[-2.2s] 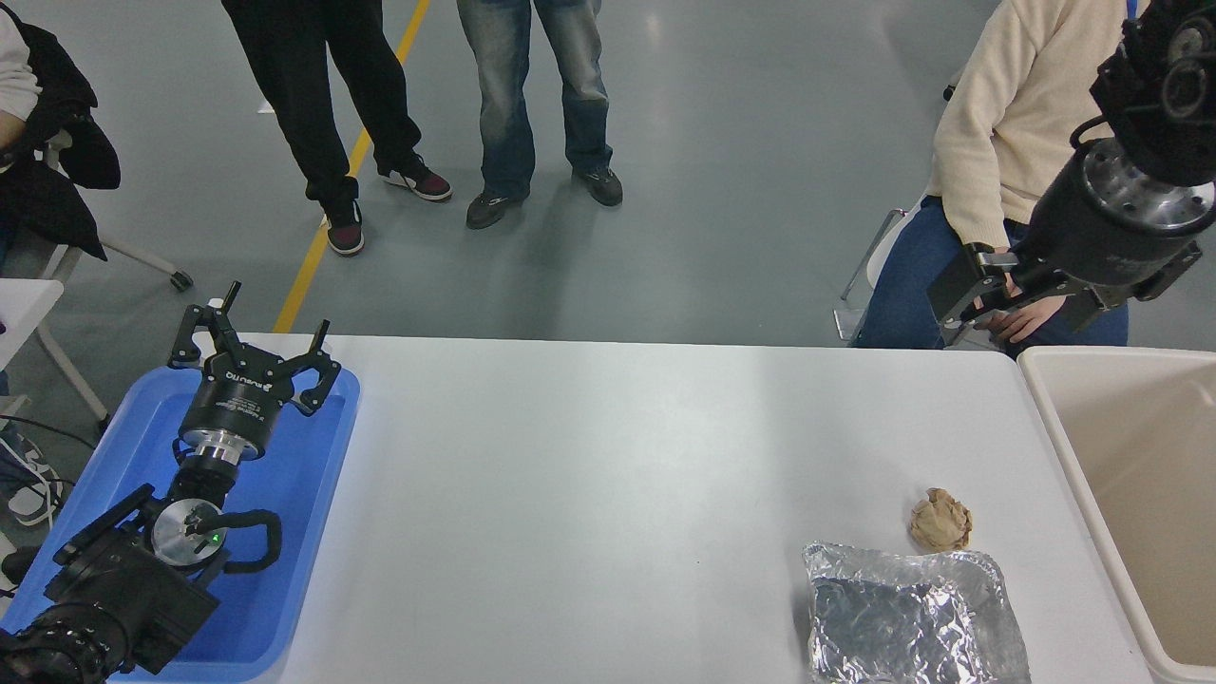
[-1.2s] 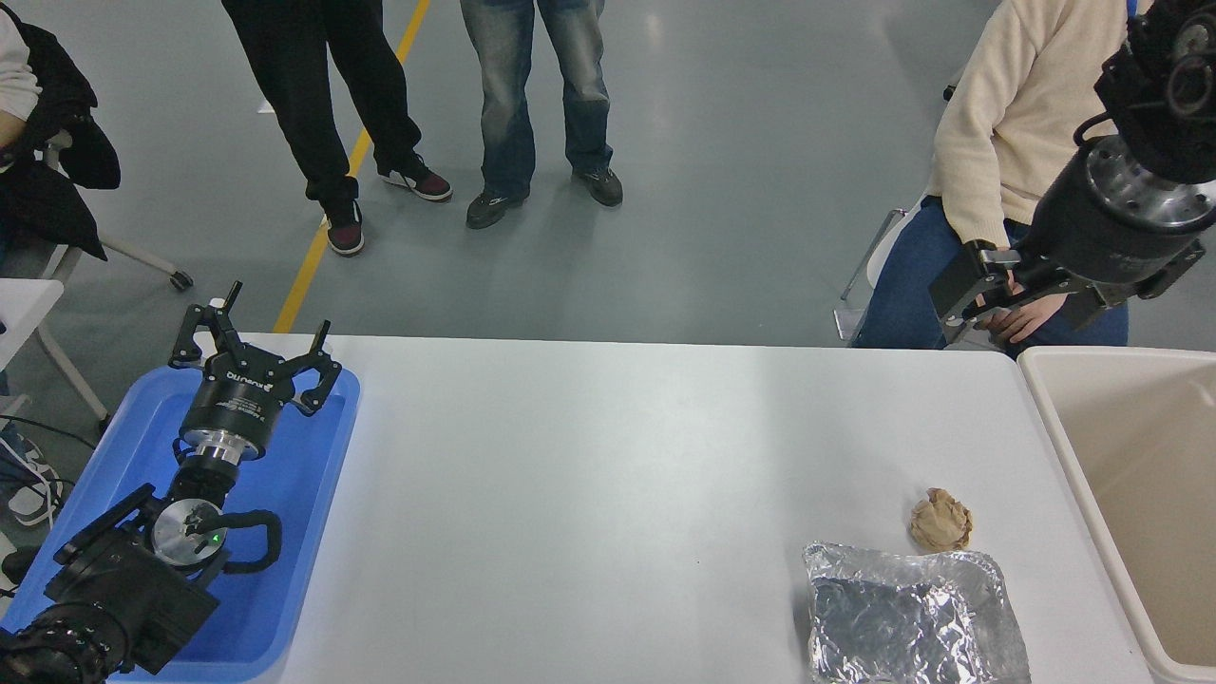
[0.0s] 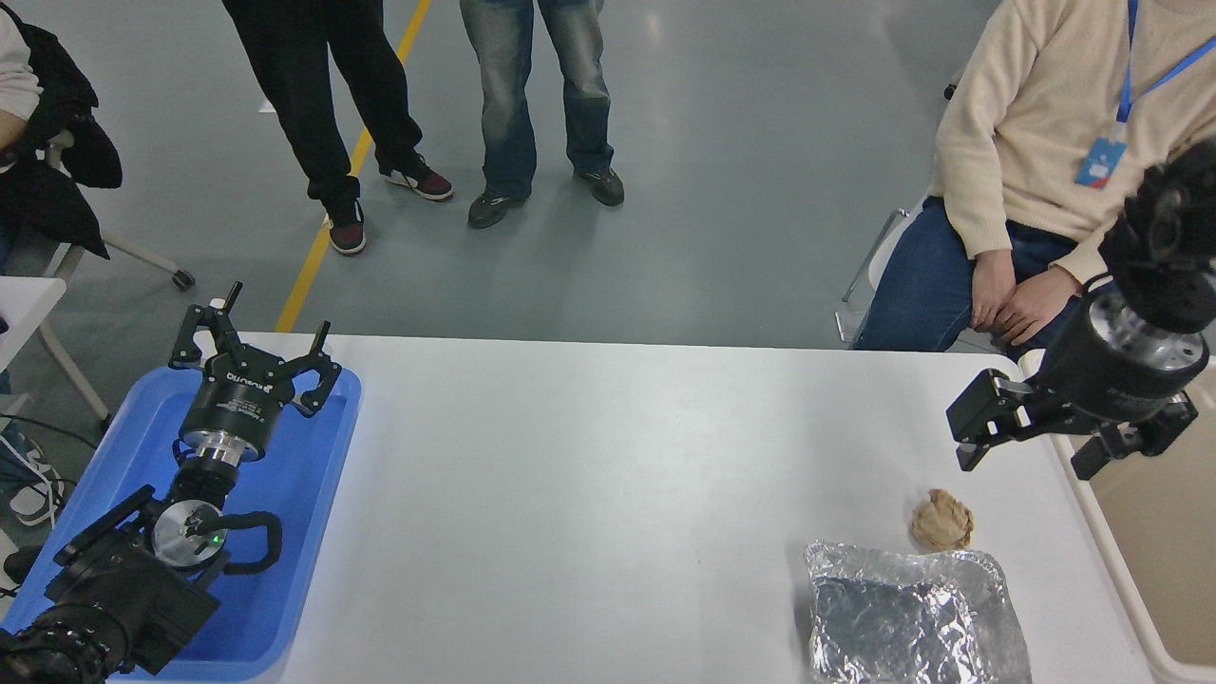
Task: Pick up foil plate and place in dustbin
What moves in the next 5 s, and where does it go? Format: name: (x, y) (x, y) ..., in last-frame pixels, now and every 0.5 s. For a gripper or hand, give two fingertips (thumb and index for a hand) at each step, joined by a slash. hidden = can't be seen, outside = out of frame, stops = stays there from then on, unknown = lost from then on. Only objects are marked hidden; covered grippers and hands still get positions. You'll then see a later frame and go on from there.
silver foil tray: (914, 623) (914, 623) (914, 623) (914, 623) (915, 623) (916, 619) (905, 610) (917, 567) (935, 475) (959, 380) (1017, 345)
human hand on the left: (1009, 304)/(988, 327) (1009, 304)/(988, 327) (1009, 304)/(988, 326) (1009, 304)/(988, 327) (1009, 304)/(988, 327) (1009, 304)/(988, 327) (1009, 304)/(988, 327) (994, 245)/(978, 265) (970, 170)/(960, 191) (952, 150)/(942, 173) (945, 140)/(942, 161)
human hand on the right: (1013, 296)/(994, 327) (1013, 296)/(994, 327) (1013, 296)/(992, 325) (1013, 296)/(992, 325) (1013, 296)/(992, 325) (1013, 296)/(992, 325) (1013, 296)/(992, 325) (1070, 270)/(1057, 293) (1131, 230)/(1122, 247) (1142, 215)/(1131, 231) (1164, 196)/(1149, 222)
robot's right gripper: (974, 465)/(1082, 475) (984, 589)/(1081, 594) (966, 636)/(1043, 639) (986, 632)/(1065, 639) (1002, 626)/(1039, 631) (1008, 650)/(1008, 650) (1004, 636)/(1004, 636) (1025, 584)/(1025, 584) (1045, 475)/(1045, 475) (1087, 351)/(1087, 351) (1141, 333)/(1141, 333)

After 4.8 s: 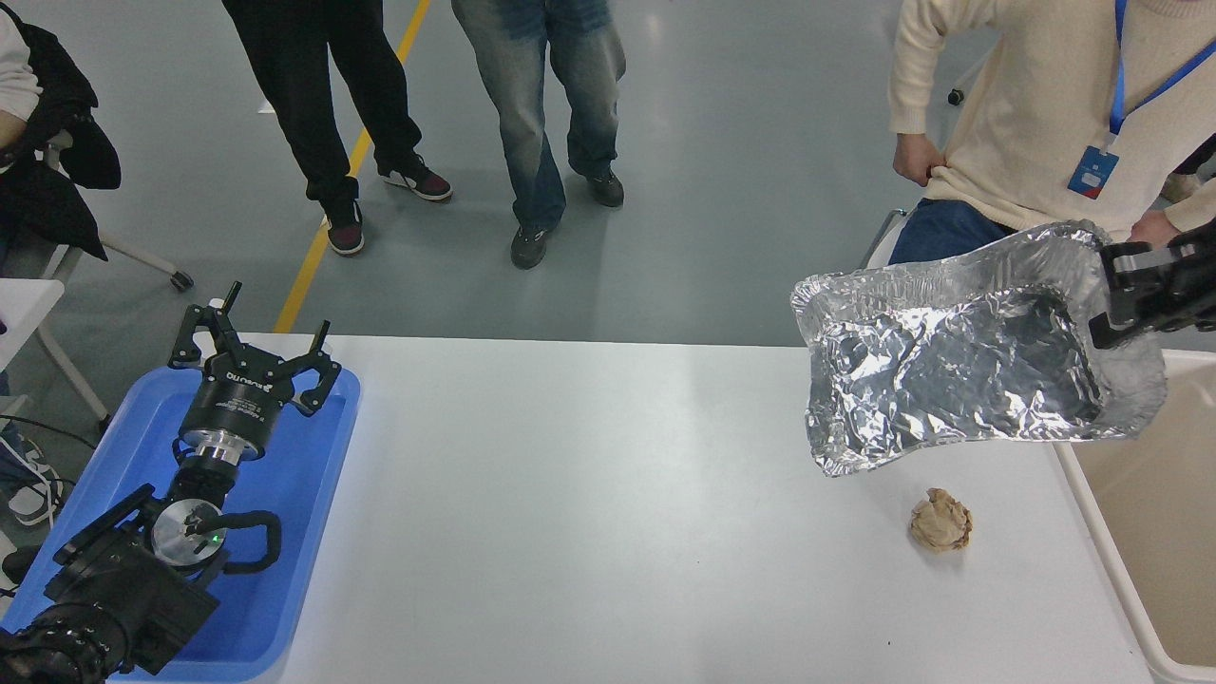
silver foil tray: (977, 350) (1082, 347) (1176, 370) (1214, 396) (1214, 399) (1214, 397) (1214, 399) (1214, 422) hidden hidden hidden
human hand on the left: (946, 160)/(935, 181) (952, 131)/(958, 151) (963, 129)/(977, 159) (964, 131)/(978, 177) stops
human hand on the right: (1140, 224)/(1131, 241) (1168, 183)/(1150, 207) (1153, 188)/(1128, 205) (1140, 201)/(1108, 217) stops
robot's right gripper: (1106, 332)/(1106, 332) outside outside outside outside outside outside outside outside outside (1145, 469)/outside

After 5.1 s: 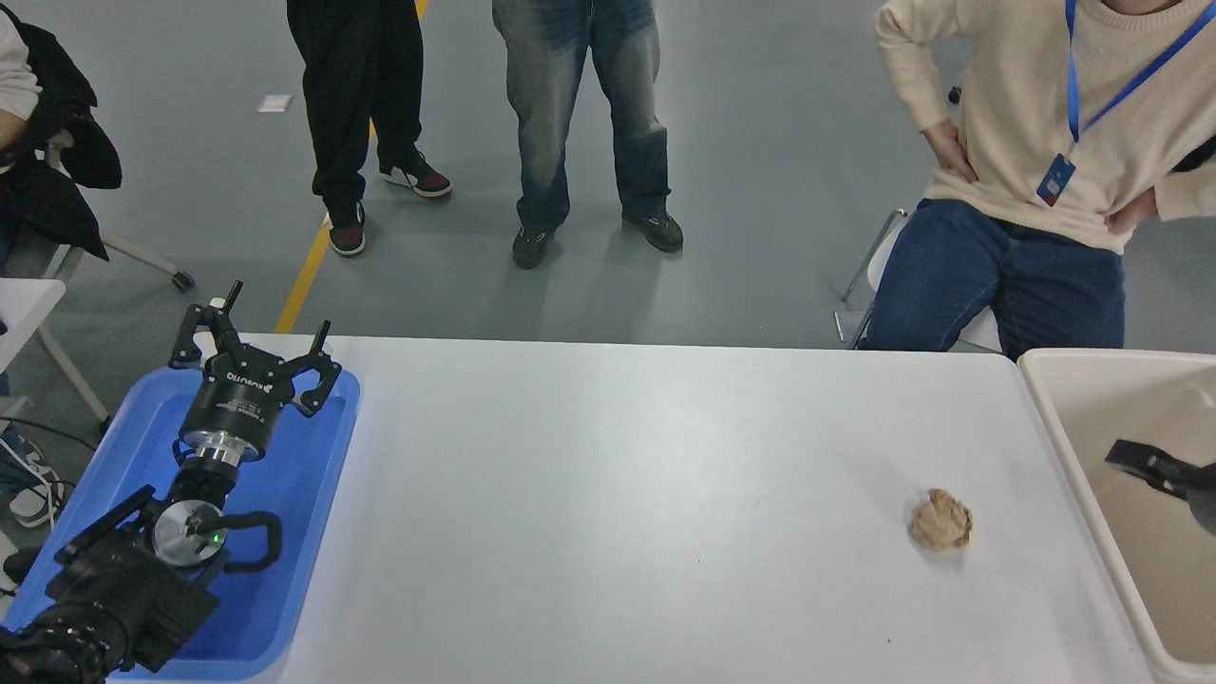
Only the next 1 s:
robot's right gripper: (1134, 466)/outside (1065, 439)/(1173, 457) (1044, 360)/(1171, 353)

